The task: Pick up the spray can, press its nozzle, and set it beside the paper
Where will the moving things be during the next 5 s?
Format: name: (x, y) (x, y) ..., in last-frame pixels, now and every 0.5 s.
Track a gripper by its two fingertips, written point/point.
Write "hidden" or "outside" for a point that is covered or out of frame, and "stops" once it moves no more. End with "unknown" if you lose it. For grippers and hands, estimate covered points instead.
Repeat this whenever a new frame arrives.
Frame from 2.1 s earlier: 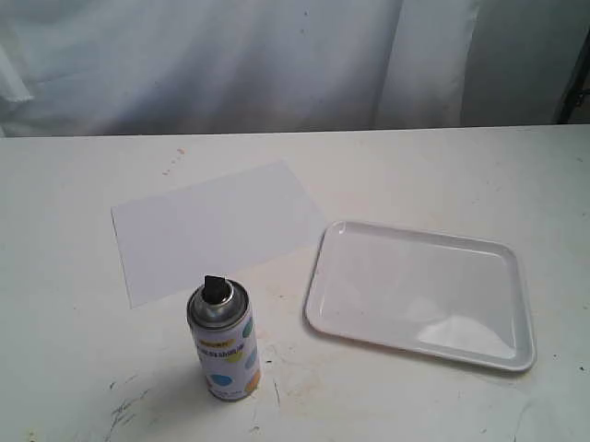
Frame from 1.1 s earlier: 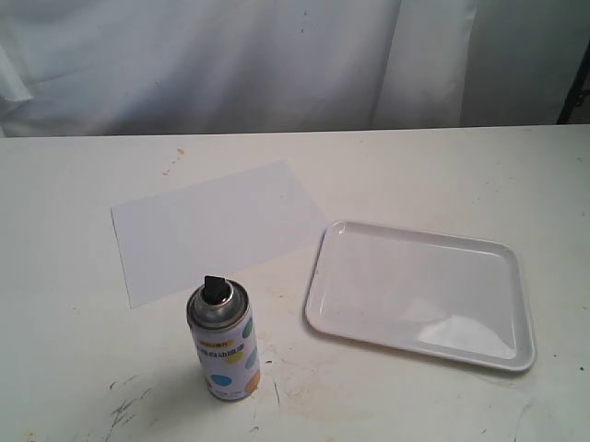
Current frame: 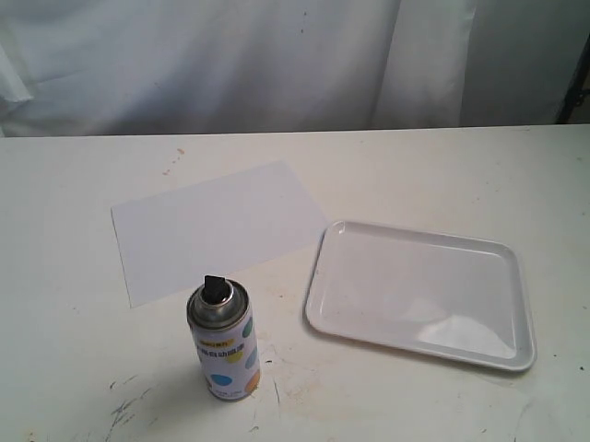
robot's left gripper: outside (1, 202)/(1, 202) (102, 309)/(102, 309) (137, 354)/(137, 354) (139, 352)/(145, 361) (127, 326)/(162, 376) (139, 331)/(171, 377) (145, 323)/(176, 378) (182, 324)/(204, 383) (202, 292)/(227, 346) (218, 297)/(242, 349)

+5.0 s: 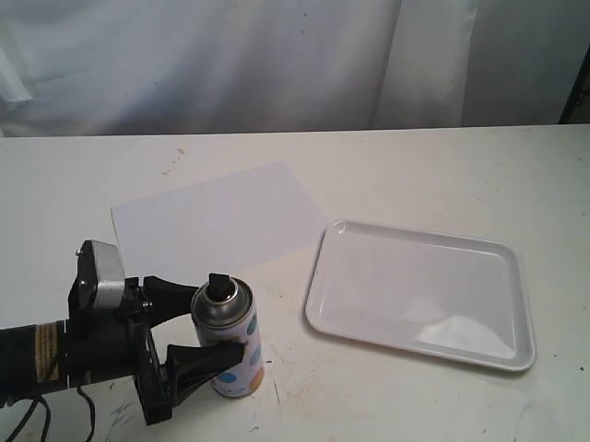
spray can with coloured dots: (228, 337) (230, 336) (236, 344) (242, 340) (233, 320) (194, 264) (136, 210) (86, 167) (95, 170) (108, 174) (113, 179)
robot's left gripper: (218, 298)/(241, 349) (236, 306)/(256, 358) (243, 311)/(264, 357) (253, 309)/(269, 351) (249, 291)/(266, 333) (185, 238)/(217, 270) (132, 148)/(172, 179) (79, 133)/(117, 171) (100, 133)/(134, 175) (108, 143)/(139, 184) (110, 147)/(143, 186)

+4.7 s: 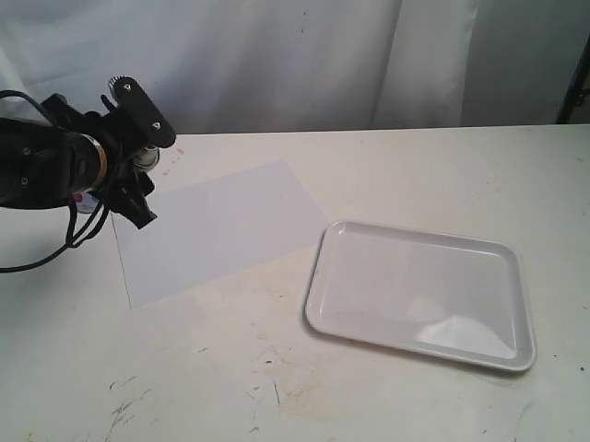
spray can with coloured dots: (113, 175) (112, 182) (111, 189) (112, 193) (133, 194) (124, 188) (149, 195) (154, 198) (160, 200) stops
robot's left gripper: (109, 140)/(141, 180) (111, 154)/(144, 191) (107, 162)/(140, 200) (110, 163)/(143, 200) (134, 162)/(161, 203) (128, 156)/(151, 199) (156, 168)/(171, 211) (161, 174)/(176, 216) (164, 174)/(178, 217) (170, 175)/(184, 217) (171, 175)/(184, 217)
robot's right gripper: outside outside (532, 159)/(532, 159) (479, 126)/(479, 126) (358, 120)/(358, 120) (286, 126)/(286, 126) (276, 145)/(276, 145) (253, 158)/(253, 158) (222, 177)/(222, 177) (210, 184)/(210, 184) (209, 187)/(209, 187)

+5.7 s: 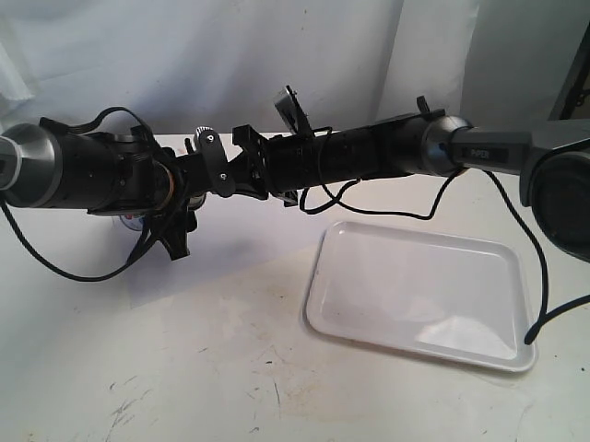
spray can with coloured dots: (162, 200) (162, 200) (150, 157) (159, 147) (162, 136) (238, 128) (313, 176) (360, 215) (383, 230) (384, 238) (381, 243)
robot's left gripper: (170, 175)/(184, 217) (170, 176)/(185, 218) (143, 133)/(179, 165) (151, 130)/(190, 158) (150, 114)/(195, 136) (228, 106)/(272, 128) (308, 151)/(341, 180) (387, 187)/(415, 231) (388, 204)/(415, 242) (386, 214)/(411, 251) (382, 218)/(407, 255)
robot's right gripper: (206, 186)/(206, 186) (207, 188)/(207, 188) (296, 139)/(296, 139) (391, 162)/(391, 162) (557, 117)/(557, 117) (544, 162)/(544, 162) (564, 186)/(564, 186) (558, 191)/(558, 191) (554, 195)/(554, 195) stops

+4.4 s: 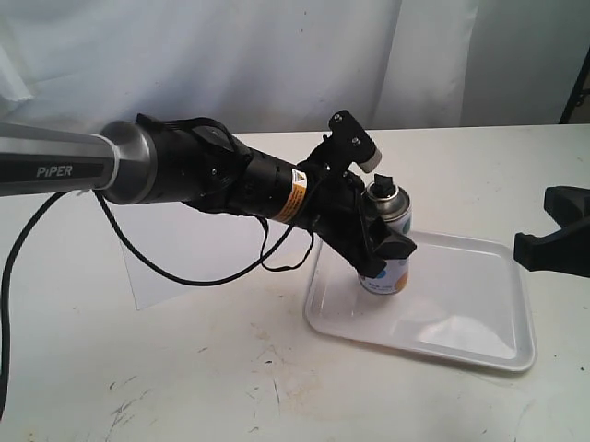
robot's left gripper: (387, 212)/(412, 249) (382, 218)/(407, 255) (385, 221)/(410, 258) (373, 199)/(415, 256) (367, 138)/(417, 192) (336, 42)/(336, 42) (122, 37)/(122, 37) outside stops
robot's right gripper: (554, 195)/(554, 195) (553, 196)/(553, 196) (552, 197)/(552, 197) (552, 197)/(552, 197) (552, 197)/(552, 197) (554, 195)/(554, 195) (565, 182)/(565, 182) (564, 183)/(564, 183) (560, 186)/(560, 186) stops

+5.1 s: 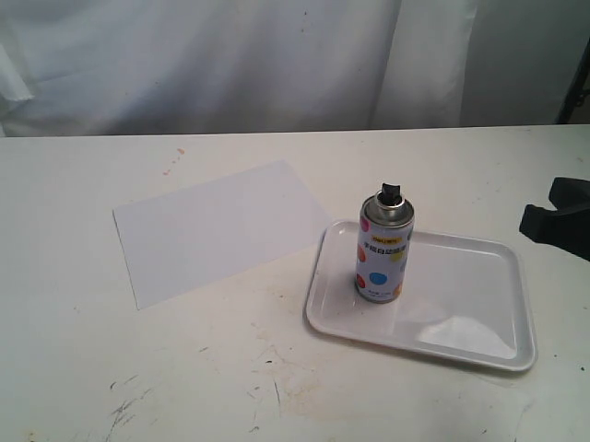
robot's right gripper: (560, 187)/(560, 187) (560, 187)/(560, 187) (560, 187)/(560, 187) (560, 187)/(560, 187) (560, 186)/(560, 186) outside outside outside outside stops

